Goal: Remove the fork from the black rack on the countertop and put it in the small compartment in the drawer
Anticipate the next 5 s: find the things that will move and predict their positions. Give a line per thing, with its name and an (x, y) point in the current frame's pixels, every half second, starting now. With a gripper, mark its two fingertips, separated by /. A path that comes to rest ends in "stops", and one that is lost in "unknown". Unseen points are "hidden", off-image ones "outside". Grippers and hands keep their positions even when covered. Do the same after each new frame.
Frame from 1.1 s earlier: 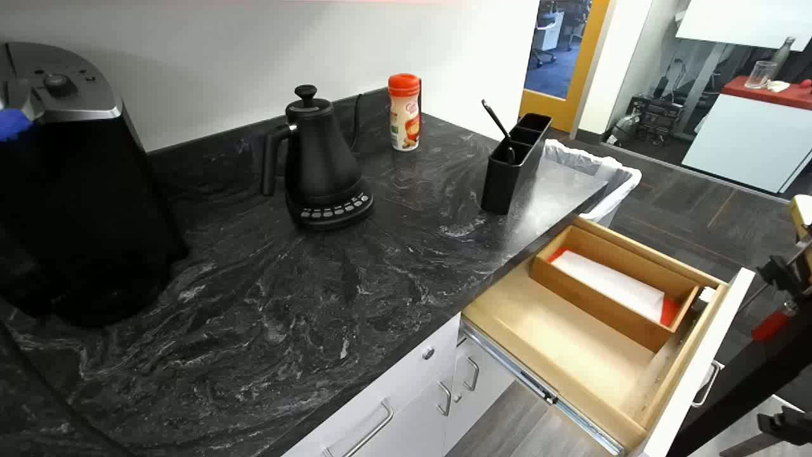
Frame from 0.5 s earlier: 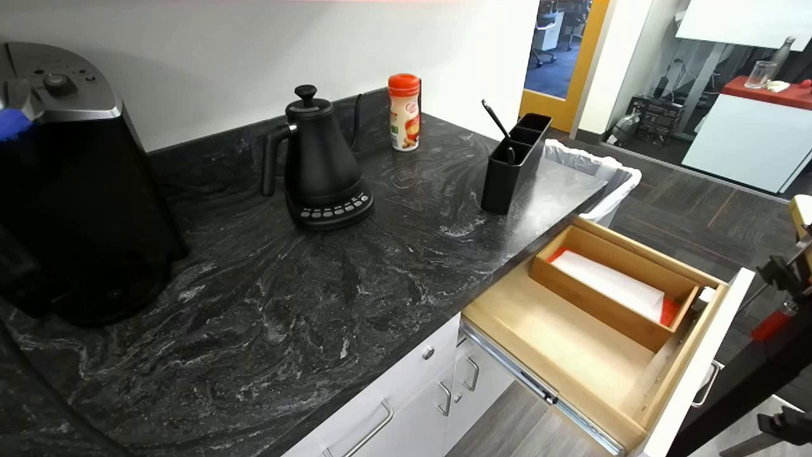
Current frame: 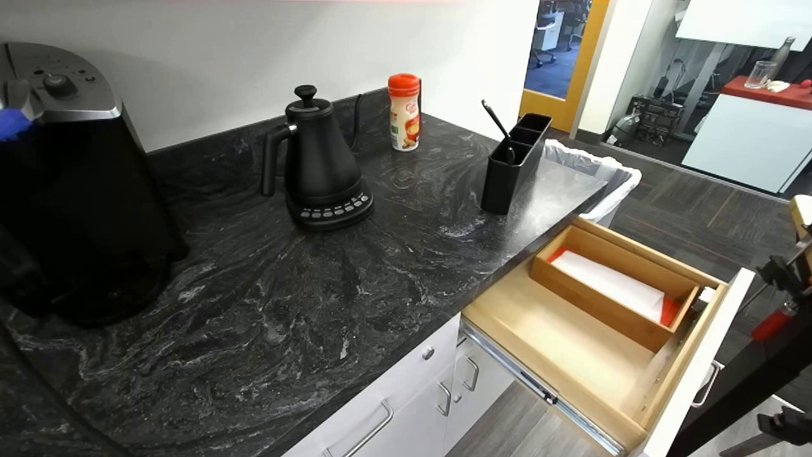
silver fork: (513, 160) (513, 160) (513, 160) (513, 160) (513, 160) (513, 160) (513, 160) (513, 159) (518, 146) (528, 116) (552, 108)
gripper: outside (624, 78)/(657, 92) (571, 124)/(601, 160) (544, 120)/(567, 163) (520, 109)/(523, 151) (504, 133)/(502, 174) (495, 141)/(493, 169) (497, 140)/(496, 147) (501, 124)/(501, 125) (511, 86)/(511, 88) (529, 79)/(529, 81)

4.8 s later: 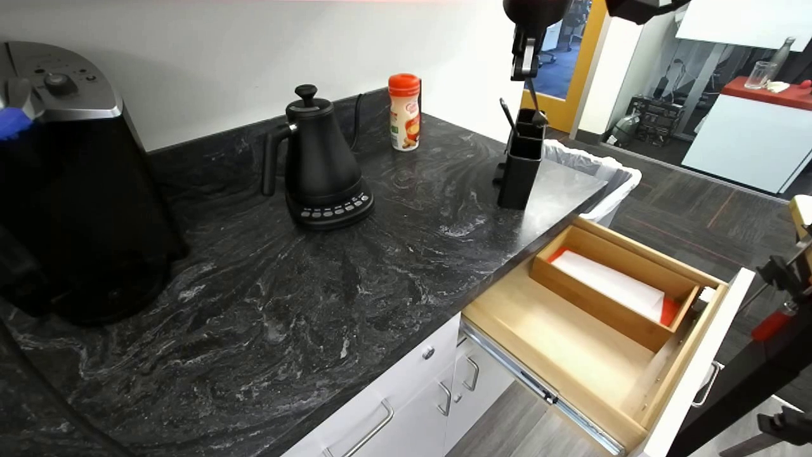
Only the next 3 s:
silver fork: (534, 100) (579, 119) (603, 139) (625, 159) (647, 179) (652, 202) (590, 264)
gripper: (516, 75)/(516, 77) (559, 100)/(559, 102) (599, 109)/(599, 111) (619, 113)/(618, 114) (624, 147)/(623, 148) (630, 172)/(630, 173) (632, 171)/(631, 180)

